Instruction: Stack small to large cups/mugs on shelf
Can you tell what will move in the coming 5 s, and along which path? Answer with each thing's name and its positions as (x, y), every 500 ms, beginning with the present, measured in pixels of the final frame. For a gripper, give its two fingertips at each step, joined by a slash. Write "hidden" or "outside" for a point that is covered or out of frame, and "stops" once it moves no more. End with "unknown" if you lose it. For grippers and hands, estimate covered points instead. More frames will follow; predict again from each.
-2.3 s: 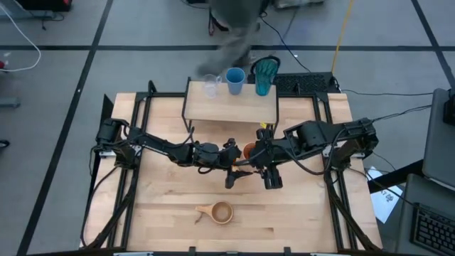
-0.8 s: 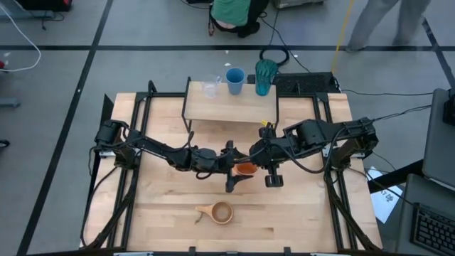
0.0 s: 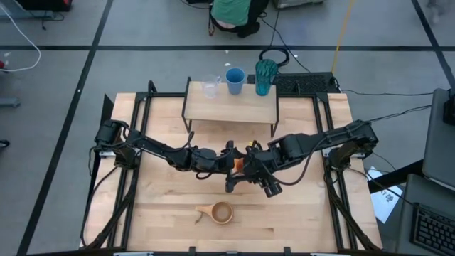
tall terracotta cup: (243, 166) (243, 167) (248, 158) (253, 148) (258, 135) (261, 109) (263, 101) stops
robot's left gripper: (253, 159)/(253, 177) (253, 161)/(253, 181) (247, 159)/(248, 181) (241, 157)/(244, 179) (241, 157)/(244, 176) (240, 159)/(243, 174) stops
robot's right gripper: (255, 182)/(251, 172) (253, 174)/(253, 174) (254, 172)/(254, 172) (263, 164)/(263, 164) (265, 141)/(265, 141) (266, 113)/(266, 113) (265, 105)/(265, 105) (264, 107)/(264, 107) (265, 107)/(265, 103) (263, 108)/(264, 100) (268, 122)/(268, 113)

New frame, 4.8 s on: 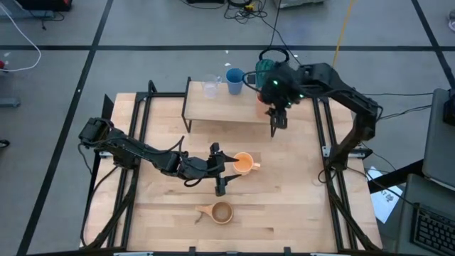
robot's left gripper: (239, 161)/(241, 175) (239, 161)/(241, 175) (237, 161)/(239, 175) (229, 153)/(231, 168) (228, 151)/(230, 166) (227, 145)/(229, 161) (238, 157)/(237, 172) (244, 165)/(240, 179) (243, 166)/(240, 178) (243, 168)/(241, 175) (241, 171)/(241, 172)
robot's right gripper: (266, 113)/(266, 104) (270, 138)/(270, 129) (273, 159)/(272, 149) (273, 169)/(272, 159) (268, 187)/(267, 177) (267, 193)/(265, 184) (273, 192)/(271, 183) (276, 199)/(274, 191) (278, 202)/(275, 193) (279, 204)/(276, 195) (280, 205)/(277, 196)

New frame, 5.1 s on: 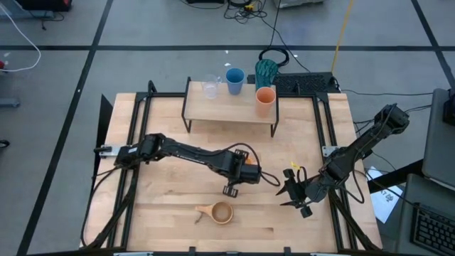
peach mug: (243, 164) hidden (242, 129) (240, 118) (238, 106) stops
robot's left gripper: (240, 174)/(240, 174) (244, 167)/(244, 168) (237, 144)/(237, 144) (234, 120)/(234, 120) (235, 112)/(235, 113) (234, 108)/(234, 110) (238, 106)/(237, 111) (237, 101)/(237, 105) (220, 121)/(220, 127) (212, 155)/(211, 161) (216, 188)/(215, 193)

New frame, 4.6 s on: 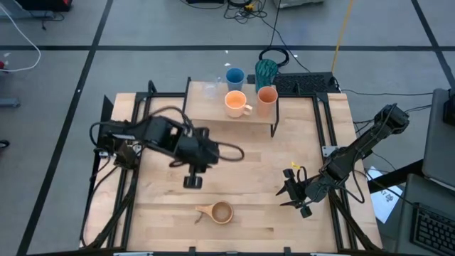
wooden cup with handle: (218, 212) hidden hidden hidden hidden hidden hidden hidden (205, 128) (204, 118) (205, 108)
robot's left gripper: (212, 160)/(211, 166) (217, 192)/(216, 197) (219, 217)/(217, 222) (219, 220)/(218, 225) (220, 216)/(217, 227) (221, 218)/(220, 221) (223, 213)/(223, 213) (223, 187)/(223, 188) (217, 145)/(217, 145) (213, 122)/(213, 122) (213, 111)/(213, 112)

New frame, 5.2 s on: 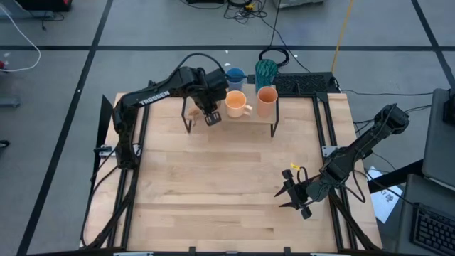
robot's left gripper: (212, 109)/(213, 110) (213, 109)/(214, 109) (215, 112)/(215, 112) (214, 108)/(215, 111) (215, 108)/(216, 112) (211, 98)/(213, 102) (200, 99)/(201, 103) (204, 120)/(205, 125) (213, 145)/(213, 146) (203, 153)/(202, 154) (192, 157)/(192, 157)
robot's right gripper: (279, 206)/(275, 198) (279, 206)/(275, 198) (279, 206)/(275, 198) (279, 206)/(275, 198) (279, 206)/(275, 198) (277, 206)/(273, 197) (269, 188)/(268, 179) (272, 162)/(272, 159) (274, 158)/(274, 158) (276, 159)/(276, 159) (275, 166)/(275, 166)

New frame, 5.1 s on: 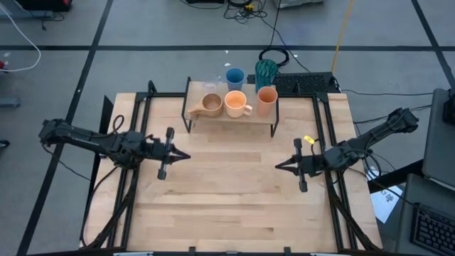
robot's right gripper: (275, 167)/(275, 167) (277, 170)/(277, 170) (278, 166)/(278, 166) (278, 165)/(278, 165) (280, 165)/(280, 165) (285, 163)/(285, 163) (289, 162)/(289, 162) (286, 154)/(286, 154) stops

